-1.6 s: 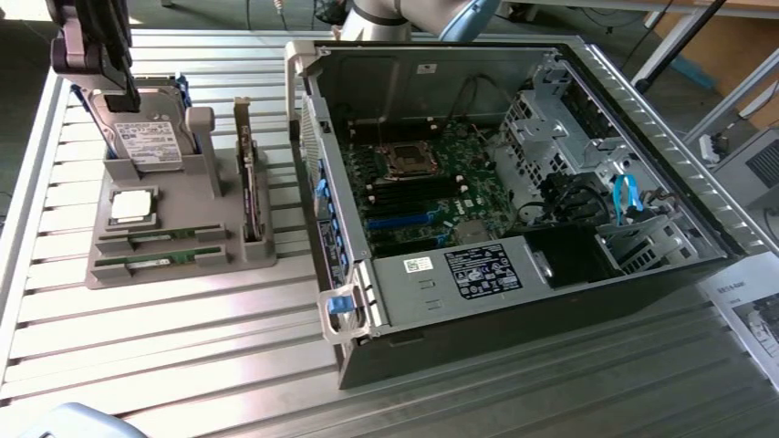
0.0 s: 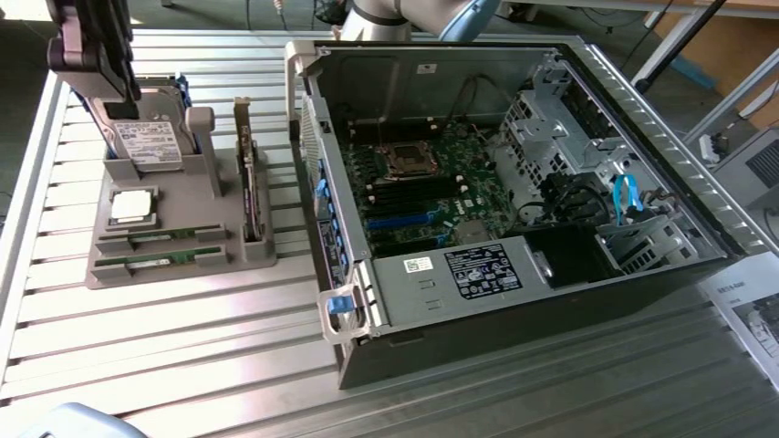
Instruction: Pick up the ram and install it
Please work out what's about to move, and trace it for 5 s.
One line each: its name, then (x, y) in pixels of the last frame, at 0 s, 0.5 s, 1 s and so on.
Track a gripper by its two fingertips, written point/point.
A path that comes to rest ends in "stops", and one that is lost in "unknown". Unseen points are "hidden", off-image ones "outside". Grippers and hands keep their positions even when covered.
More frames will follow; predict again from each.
black robot gripper: (123, 118)/(127, 108) (125, 121)/(128, 111) (127, 124)/(130, 114) (130, 131)/(133, 122) (133, 139)/(136, 129) (136, 146)/(139, 136) (138, 151)/(141, 142) (140, 157)/(143, 147) (142, 163)/(145, 153) (144, 168)/(147, 158) (144, 173)/(147, 163)

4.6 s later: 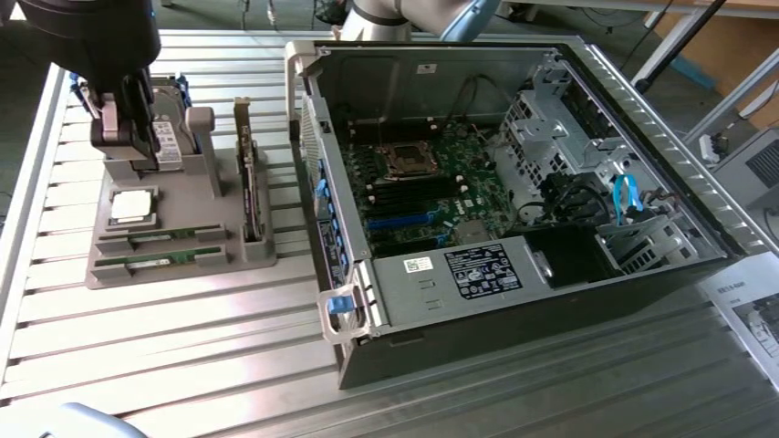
black robot gripper: (145, 169)/(147, 159) (144, 174)/(147, 164) (144, 179)/(146, 169) (144, 183)/(146, 174) (144, 186)/(146, 177) (144, 189)/(146, 179) (146, 193)/(148, 183) (148, 197)/(150, 187) (150, 200)/(152, 191) (152, 204)/(155, 195) (155, 210)/(157, 200)

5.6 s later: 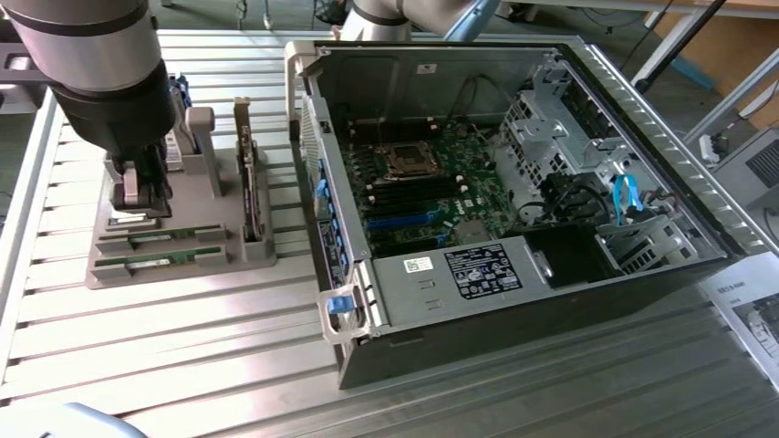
black robot gripper: (158, 217)/(161, 207) (160, 221)/(162, 211) (162, 225)/(164, 216) (163, 229)/(166, 220) (164, 232)/(166, 223) (164, 235)/(167, 225) (165, 237)/(167, 227) (165, 239)/(168, 230) stops

